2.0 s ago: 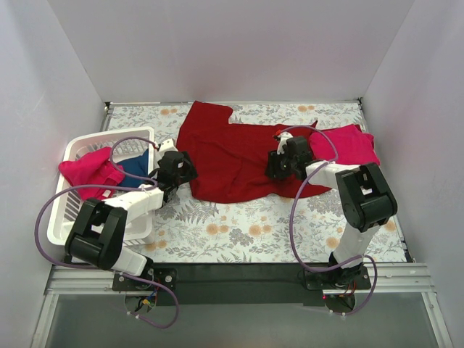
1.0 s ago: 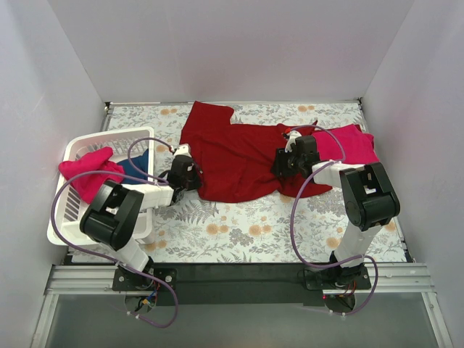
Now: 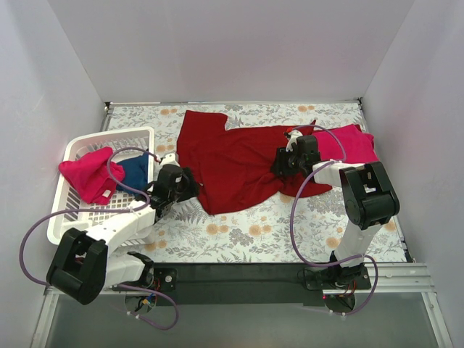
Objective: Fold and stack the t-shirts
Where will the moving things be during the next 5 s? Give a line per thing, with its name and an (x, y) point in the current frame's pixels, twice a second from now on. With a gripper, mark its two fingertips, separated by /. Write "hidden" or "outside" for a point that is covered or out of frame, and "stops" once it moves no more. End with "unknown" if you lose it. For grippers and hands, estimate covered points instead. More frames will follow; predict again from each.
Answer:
robot's left gripper: (186, 190)/(199, 187) (197, 193)/(208, 191) (196, 196)/(208, 194) (194, 196)/(206, 194) (191, 195)/(205, 191) (185, 194)/(201, 189) (177, 189)/(192, 183) (176, 188)/(190, 182) (176, 186)/(191, 179) (174, 186)/(190, 178) (172, 188)/(188, 180)
robot's right gripper: (272, 169)/(279, 169) (265, 175)/(273, 173) (246, 177)/(254, 175) (259, 179)/(268, 177) (264, 177)/(274, 175) (273, 173)/(284, 170) (288, 186)/(300, 184) (295, 190)/(307, 190) (293, 192)/(305, 193) (296, 204)/(308, 205) (304, 186)/(314, 187)

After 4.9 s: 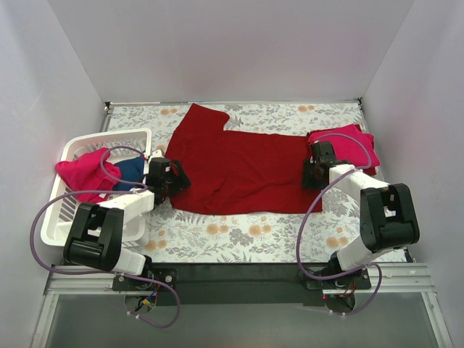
dark red t-shirt: (239, 167) (239, 167) (240, 167) (241, 168) (241, 168) (241, 168) (240, 170) (235, 173) (233, 178) (233, 181) (233, 183)
robot's left gripper: (172, 188)/(188, 180) (172, 188)/(188, 180) (172, 188)/(188, 180) (172, 188)/(189, 180) (185, 143)/(203, 138) (199, 114)/(217, 110) (196, 119)/(212, 116) (195, 119)/(210, 117) (187, 127)/(201, 124) (180, 137)/(196, 133) (183, 134)/(200, 130)
robot's right gripper: (304, 186)/(313, 187) (308, 185)/(314, 185) (312, 185)/(314, 185) (316, 187)/(320, 188) (302, 171)/(312, 172) (266, 185)/(275, 183) (256, 190)/(265, 188) (247, 196)/(256, 193) (250, 203)/(259, 200) (249, 212)/(257, 208) (218, 197)/(226, 190)

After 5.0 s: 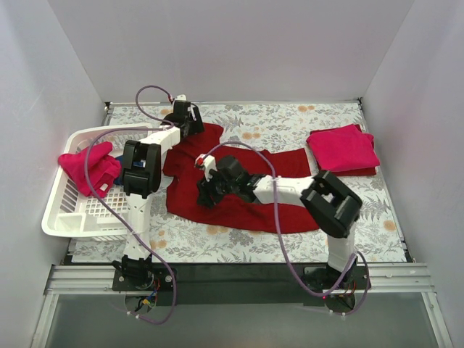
robot's left gripper: (184, 133)/(200, 129) (184, 133)/(200, 128) (185, 134)/(201, 128) (184, 114)/(201, 109) (182, 124)/(198, 120) (184, 124)/(194, 122) (186, 124)/(188, 124) (183, 130)/(185, 129) (182, 123)/(184, 123) (182, 127)/(185, 127) (179, 122)/(181, 121)
robot's right gripper: (197, 202)/(203, 194) (188, 221)/(192, 212) (196, 228)/(200, 218) (231, 190)/(240, 182) (250, 188)/(260, 182) (262, 180)/(272, 176) (283, 160)/(294, 159) (293, 153)/(305, 152) (299, 153)/(311, 153) (301, 150)/(303, 150) (299, 150)/(300, 150)

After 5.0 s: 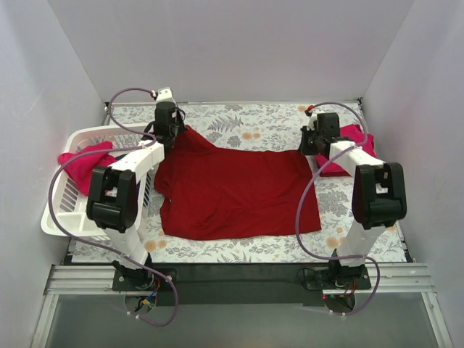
dark red t-shirt: (233, 189) (237, 196) (238, 203) (238, 207) (238, 207) (238, 206) (237, 204) (245, 203) (248, 201) stops
robot's left gripper: (179, 122)/(182, 121) (174, 148)/(176, 148) (165, 169)/(168, 168) (158, 180)/(160, 179) (156, 187)/(168, 179) (178, 198)/(193, 190) (190, 193)/(205, 186) (210, 160)/(225, 156) (239, 137)/(253, 137) (209, 116)/(228, 113) (192, 142)/(209, 136)
robot's right gripper: (299, 149)/(301, 149) (308, 167)/(310, 167) (314, 178)/(316, 178) (320, 184)/(322, 184) (315, 178)/(330, 178) (278, 194)/(290, 192) (263, 204)/(272, 202) (256, 225)/(265, 223) (251, 216)/(261, 213) (245, 178)/(256, 174) (224, 157)/(231, 153)

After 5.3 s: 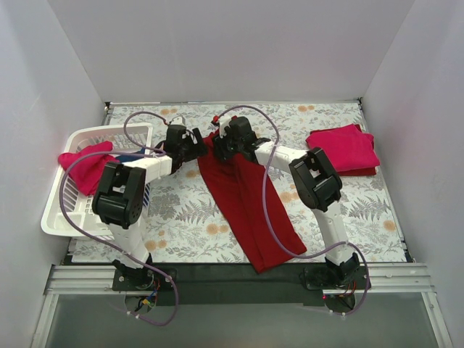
robot's left gripper: (190, 154)/(207, 148) (186, 149)/(202, 142) (199, 145)/(213, 140) (214, 132)/(227, 128) (218, 129)/(222, 128) (216, 143)/(218, 143) (208, 132)/(210, 131) (198, 149)/(201, 148) (189, 150)/(200, 146) (206, 141)/(220, 139) (212, 142)/(214, 141)
robot's right gripper: (214, 154)/(221, 149) (215, 145)/(216, 144) (236, 139)/(238, 138) (238, 141)/(239, 140) (238, 142)/(239, 142) (237, 145)/(243, 143) (238, 141)/(247, 138) (239, 147)/(248, 144) (239, 148)/(248, 145) (236, 143)/(245, 139) (236, 146)/(245, 143)

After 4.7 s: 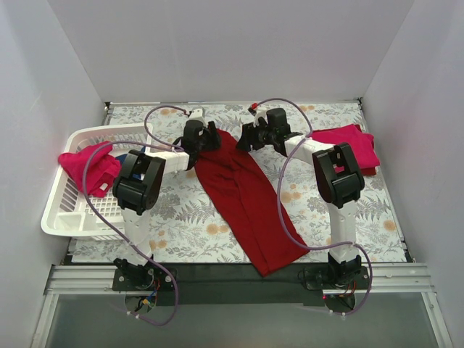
dark red t-shirt: (248, 202) (248, 202) (249, 202) (252, 199) (252, 198) (244, 191) (239, 182) (237, 177) (236, 173) stops
robot's left gripper: (209, 140)/(220, 138) (207, 146)/(209, 146) (199, 158)/(201, 158) (183, 168)/(195, 164) (204, 156)/(215, 152) (213, 139)/(223, 136) (215, 123)/(226, 121) (207, 120)/(227, 118) (195, 164)/(217, 160) (199, 209)/(218, 205) (198, 227)/(215, 223)
robot's right gripper: (237, 146)/(245, 142) (235, 144)/(244, 140) (237, 148)/(238, 147) (247, 145)/(248, 145) (250, 148)/(252, 148) (255, 150)/(256, 150) (259, 127)/(262, 126) (259, 135)/(268, 133) (253, 190)/(264, 185) (255, 225)/(267, 220) (251, 234)/(262, 230)

